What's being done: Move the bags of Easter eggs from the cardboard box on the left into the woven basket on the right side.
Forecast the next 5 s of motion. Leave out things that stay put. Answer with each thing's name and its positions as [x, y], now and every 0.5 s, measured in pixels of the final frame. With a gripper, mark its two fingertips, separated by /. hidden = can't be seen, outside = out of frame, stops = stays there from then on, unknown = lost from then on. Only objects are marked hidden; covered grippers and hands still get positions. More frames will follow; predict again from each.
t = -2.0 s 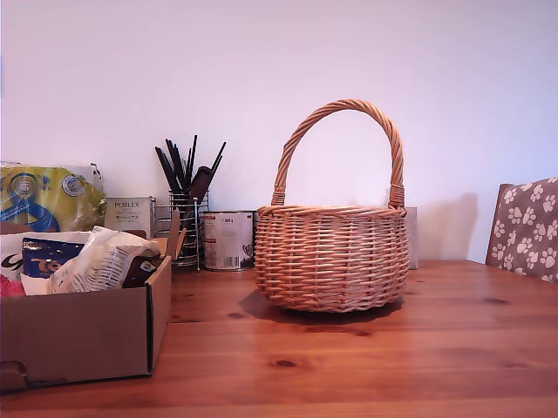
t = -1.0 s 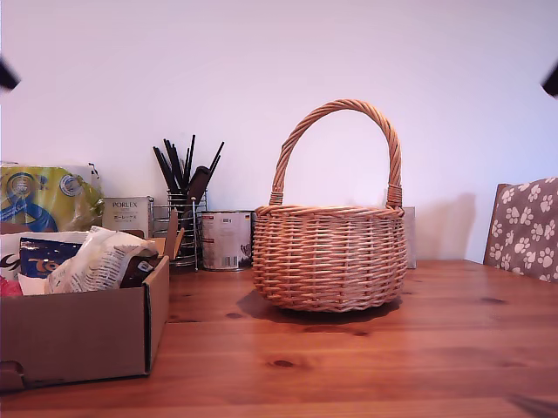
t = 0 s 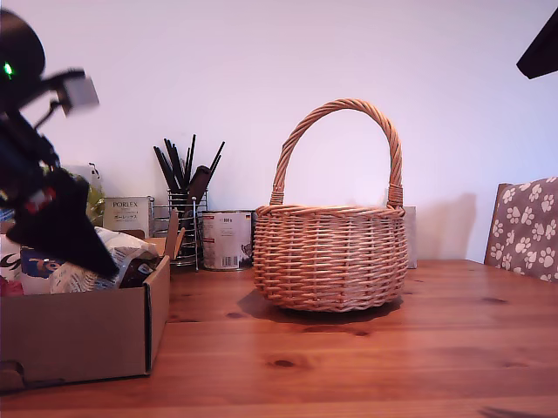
cream and brown Galaxy egg bag: [105, 268] [106, 229] [108, 191] [209, 93] [302, 102] [312, 149] [312, 169] hidden hidden hidden hidden
left gripper: [113, 277]/[106, 260] [119, 238]/[117, 227] [125, 199]/[128, 193] [221, 100]/[225, 96] [319, 109]/[323, 106] [324, 155]/[330, 151] [323, 175]/[330, 171] [309, 171]/[338, 162] [265, 142]/[276, 136] [134, 85]/[145, 78] [50, 59]/[57, 53]
right gripper: [527, 77]/[518, 65] [528, 78]/[518, 66] [528, 79]/[519, 67] [528, 79]/[519, 67] [528, 78]/[518, 66] [526, 76]/[515, 63] [526, 76]/[515, 63] [526, 76]/[515, 63] [526, 76]/[515, 63] [526, 76]/[515, 63] [513, 61]/[504, 49]

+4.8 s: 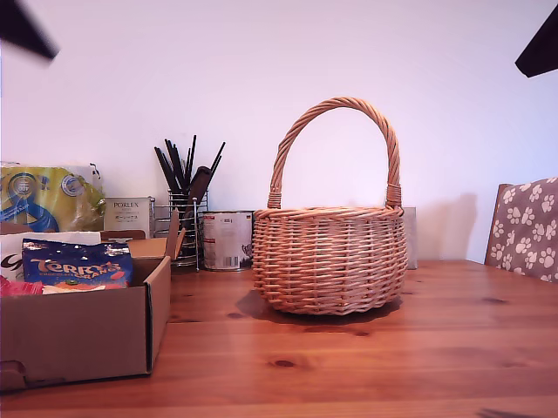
red and cream egg bag: [21, 303] [21, 303] [21, 303] [21, 303] [21, 303] [21, 313] [19, 320] [19, 266] [57, 257] [94, 249] [74, 267]
left gripper: [50, 59]/[57, 53] outside outside outside outside outside outside outside outside [70, 194]/[78, 191] [69, 248]/[75, 242]
right gripper: [526, 76]/[515, 63] [494, 39]/[486, 28] [468, 13]/[461, 2] [461, 21]/[452, 7] [449, 4]/[442, 1] [446, 3]/[441, 0] [446, 7]/[440, 0] [446, 8]/[440, 0] [447, 9]/[441, 0] [448, 10]/[441, 0] [451, 15]/[442, 1]

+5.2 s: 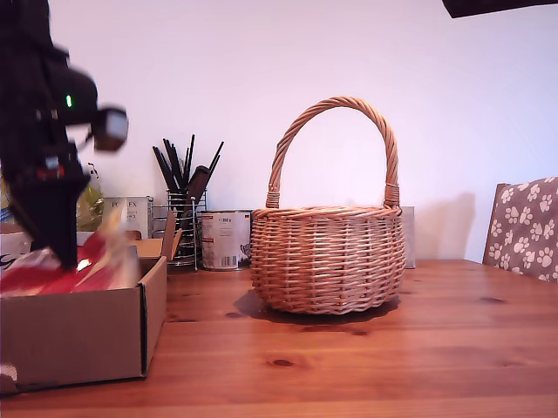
red and cream egg bag: [66, 274] [62, 290] [57, 295] [110, 221] [217, 127] [316, 101] [320, 191] [323, 205] [327, 219] [330, 230] [330, 229]
white and green Galaxy egg bag: [43, 280] [43, 280] [43, 280] [25, 281] stops
cardboard box: [65, 312] [65, 312] [64, 312] [87, 311] [97, 311] stops
left gripper: [69, 269]/[74, 262] [64, 305]/[70, 296] [45, 313]/[51, 307] [105, 209]/[110, 204] [212, 122]/[216, 117] [312, 101]/[315, 96] [307, 189]/[313, 183] [310, 189]/[315, 183] [312, 188]/[317, 182] [299, 188]/[304, 182] [225, 190]/[231, 183]
right gripper: [452, 17]/[443, 2] [452, 17]/[443, 2] [452, 17]/[443, 2] [453, 21]/[444, 4] [454, 23]/[444, 6] [457, 30]/[448, 14] [460, 38]/[452, 22] [461, 38]/[452, 22] [462, 39]/[452, 23] [462, 41]/[452, 25] [462, 48]/[452, 31]

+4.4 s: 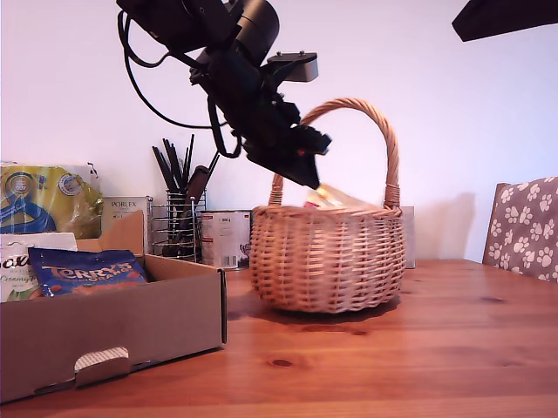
blue Terry's mini eggs bag: [93, 286] [93, 286] [93, 286] [93, 286] [93, 286] [93, 286] [99, 282] [110, 274] [125, 273] [149, 279] [172, 242]
white and green Galaxy egg bag: [28, 280] [28, 280] [28, 280] [28, 280] [28, 280] [28, 280] [33, 280] [41, 279] [54, 279] [76, 282] [102, 244]
cardboard box: [97, 311] [97, 311] [97, 311] [97, 311] [97, 311] [97, 311] [97, 312] [99, 313] [104, 315] [116, 318] [123, 319]
left gripper: [314, 188]/[319, 182] [240, 189]/[246, 183] [166, 191]/[173, 184] [101, 196]/[109, 190] [75, 218]/[82, 212] [50, 240]/[55, 234] [51, 253]/[52, 244] [71, 259]/[65, 246] [94, 271]/[87, 256] [122, 290]/[122, 278] [147, 253]/[150, 244]
right gripper: [462, 40]/[452, 24] [462, 46]/[452, 30] [461, 52]/[452, 37] [461, 57]/[452, 42] [461, 57]/[452, 42] [461, 57]/[452, 42] [461, 57]/[452, 42] [461, 57]/[452, 42] [460, 59]/[451, 43] [459, 62]/[449, 47] [459, 65]/[449, 49]

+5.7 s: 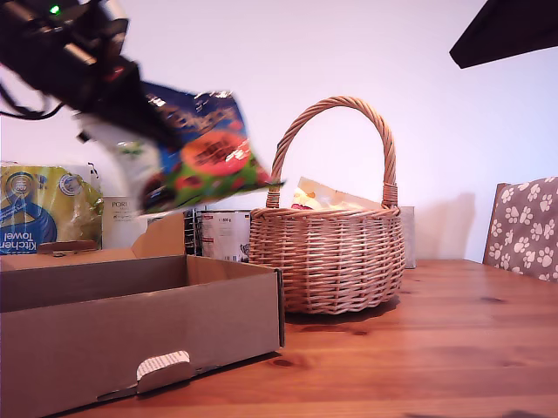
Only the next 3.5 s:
blue Terry's mini eggs bag: [201, 150] [280, 108] [334, 164] [336, 181] [348, 195] [353, 201] stops
white and green Galaxy egg bag: [142, 153] [235, 126] [297, 187] [303, 200] [313, 201] stops
left gripper: [178, 148]/[181, 142] [258, 114]/[263, 108] [310, 172]/[316, 165] [316, 185]/[322, 177] [296, 167]/[319, 162] [273, 144]/[294, 139] [246, 116]/[253, 110] [113, 72]/[119, 66]
right gripper: [460, 67]/[450, 52] [460, 67]/[450, 52] [459, 69]/[450, 55] [460, 70]/[451, 56] [461, 70]/[451, 56] [456, 60]/[447, 47] [447, 44]/[440, 32] [500, 19]/[494, 10]

